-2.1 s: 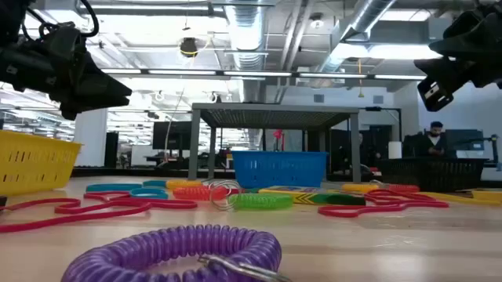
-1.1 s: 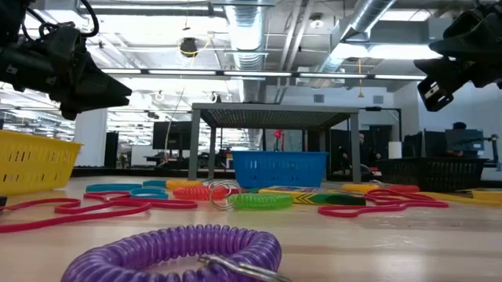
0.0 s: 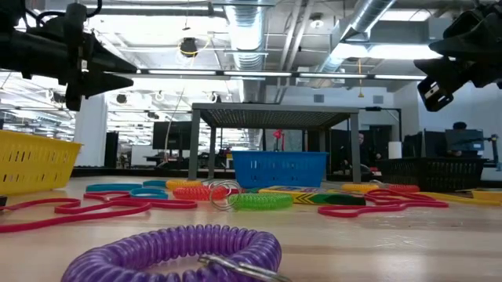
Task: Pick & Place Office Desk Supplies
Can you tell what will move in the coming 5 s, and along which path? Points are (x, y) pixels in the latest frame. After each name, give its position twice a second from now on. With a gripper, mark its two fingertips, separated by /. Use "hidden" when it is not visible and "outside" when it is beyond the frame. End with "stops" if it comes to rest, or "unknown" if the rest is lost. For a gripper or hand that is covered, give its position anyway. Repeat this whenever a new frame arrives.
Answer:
robot's left gripper: (134, 84)/(137, 72) (136, 79)/(139, 66) (135, 74)/(137, 59) (137, 85)/(141, 70) (156, 1)/outside (169, 6)/outside (166, 14)/outside stops
robot's right gripper: (430, 50)/(416, 65) (430, 50)/(416, 64) (430, 48)/(416, 62) (429, 31)/(416, 47) outside (404, 20)/(402, 23) (417, 108)/(412, 113) (428, 173)/(412, 173) (415, 175)/(405, 173) (440, 190)/(421, 188) (427, 199)/(413, 197)

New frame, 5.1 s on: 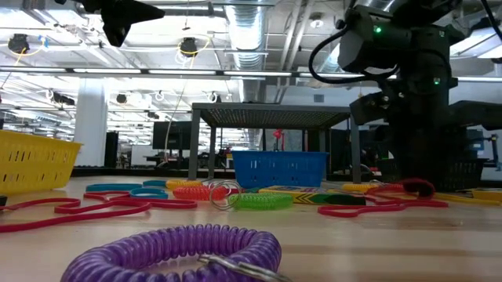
yellow rubber band: (431, 197) (431, 197) (428, 190) (416, 163) (400, 128) (411, 121) (425, 130) (427, 140) (425, 148) hidden hidden
robot's right gripper: (428, 202)/(415, 200) (423, 202)/(422, 202) (424, 193)/(424, 193) (393, 128)/(393, 128) (394, 91)/(394, 91) (415, 83)/(415, 83) (425, 92)/(425, 92) (425, 104)/(425, 104) (427, 126)/(427, 126) (425, 126)/(437, 129) (426, 125)/(440, 130)

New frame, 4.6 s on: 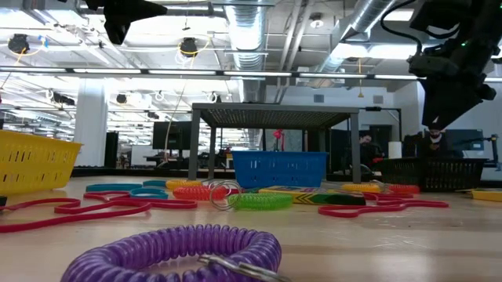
robot's right gripper: (424, 125)/(437, 130) (437, 126)/(451, 133) (468, 127)/(484, 135) outside (483, 176)/(497, 173) (481, 187)/(495, 183) (480, 194)/(494, 190) (483, 187)/(498, 183) (484, 192)/(499, 189) (496, 198)/outside outside

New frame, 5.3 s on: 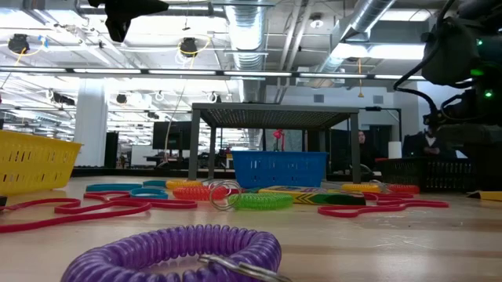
yellow and green crayon box: (497, 196) (493, 196) (487, 181) (481, 166) (446, 130) (380, 86) (333, 91) (298, 103) (286, 119) (290, 129) (296, 136)
robot's left gripper: (169, 7)/outside (169, 7)/outside (169, 7)/outside (169, 6)/outside (170, 6)/outside (171, 7)/outside (176, 10)/outside (176, 6)/outside outside stops
robot's right gripper: outside outside (500, 199)/(500, 199) (476, 175)/(476, 175) (416, 130)/(416, 130) (359, 75)/(359, 75) (315, 79)/(315, 79) (274, 86)/(274, 86) (261, 105)/(261, 105) (263, 109)/(263, 109) (268, 119)/(268, 119)

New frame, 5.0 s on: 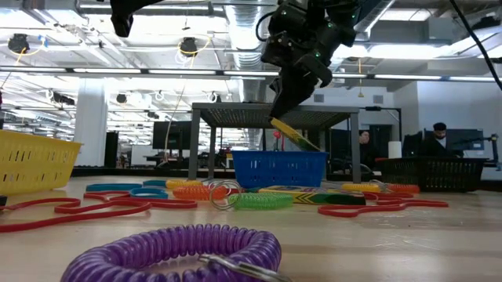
yellow and green crayon box: (296, 136) (287, 142) (287, 142) (289, 143) hidden hidden hidden hidden hidden hidden hidden
robot's left gripper: outside outside outside outside outside outside outside (177, 31)/(171, 12) (184, 98)/(178, 91) (184, 125)/(177, 121) (182, 163)/(172, 163)
robot's right gripper: (268, 119)/(268, 119) (261, 125)/(261, 125) (262, 125)/(262, 125) (265, 127)/(265, 127) (266, 126)/(264, 127) (254, 74)/(252, 80) outside/(292, 4) outside outside outside outside/(411, 2)

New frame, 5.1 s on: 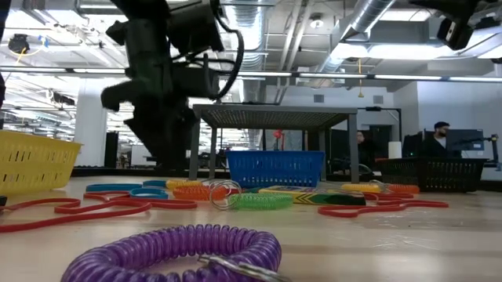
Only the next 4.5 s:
yellow coil keychain: (184, 185) (184, 185) (184, 185) (188, 185) (185, 184) (162, 149) (129, 91) (89, 51) (31, 83) (6, 125)
robot's left gripper: (181, 170)/(171, 171) (190, 175)/(185, 177) (187, 177)/(182, 176) (183, 190)/(178, 191) (178, 187)/(175, 188) (174, 181)/(174, 181) (173, 104)/(173, 104) (64, 55)/(64, 55) outside outside

